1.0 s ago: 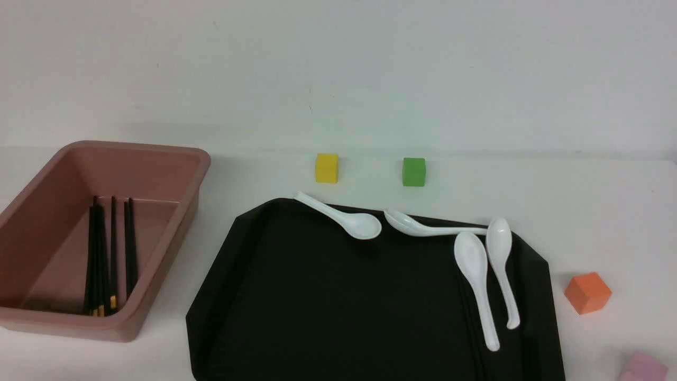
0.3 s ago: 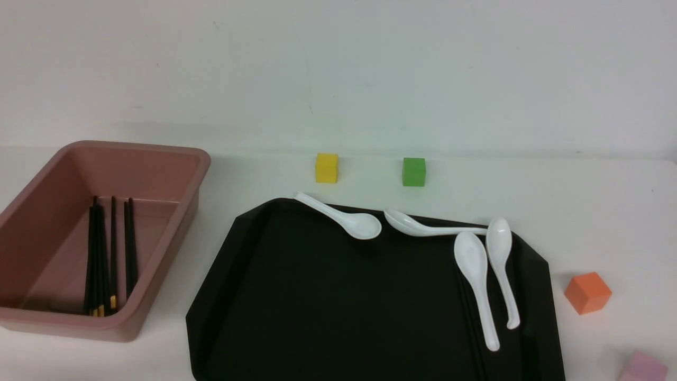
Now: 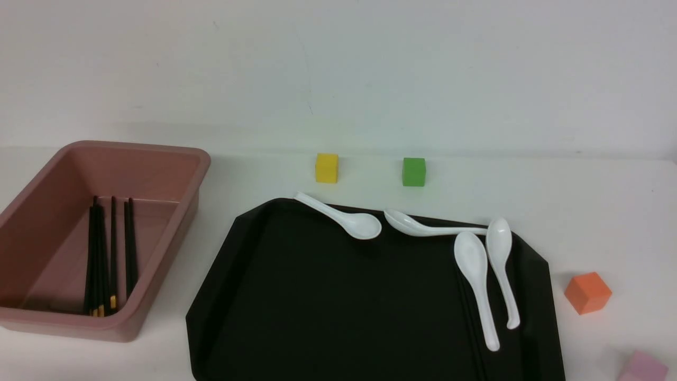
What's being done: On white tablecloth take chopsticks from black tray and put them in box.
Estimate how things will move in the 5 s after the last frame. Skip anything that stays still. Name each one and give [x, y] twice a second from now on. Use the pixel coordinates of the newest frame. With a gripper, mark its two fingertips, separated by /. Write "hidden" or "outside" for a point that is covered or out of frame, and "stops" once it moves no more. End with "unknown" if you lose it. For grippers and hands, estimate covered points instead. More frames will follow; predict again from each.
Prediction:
black chopstick with gold band: [470, 328] [470, 328] [470, 328] [470, 328] [470, 328] [470, 328] [470, 328] [454, 309] [323, 247] [90, 177] [114, 238]
black chopstick with gold band: [475, 328] [475, 328] [475, 328] [475, 328] [475, 328] [475, 328] [475, 328] [458, 309] [328, 247] [94, 176] [107, 232]
robot's right gripper: outside outside outside [637, 369]/[639, 369] [498, 379]/[500, 379] outside outside [482, 380]/[496, 380] [337, 230]/[350, 230] [72, 230]/[87, 228] [63, 237]/[90, 230]

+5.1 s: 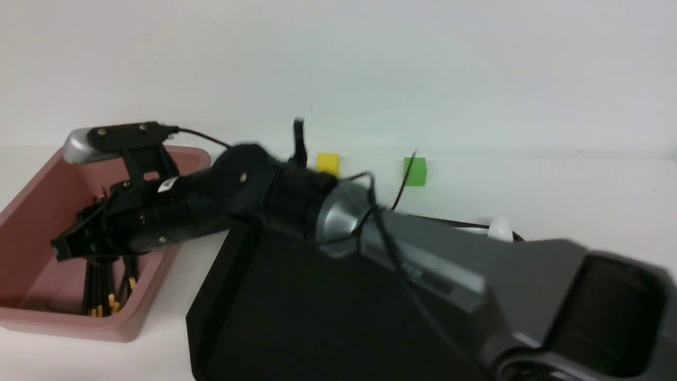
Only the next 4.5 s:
robot's right gripper: [66, 240]/[89, 232] [321, 63]/[321, 63] outside [675, 260]/[676, 259] [674, 259]/outside [667, 295]/[671, 291] outside outside stops

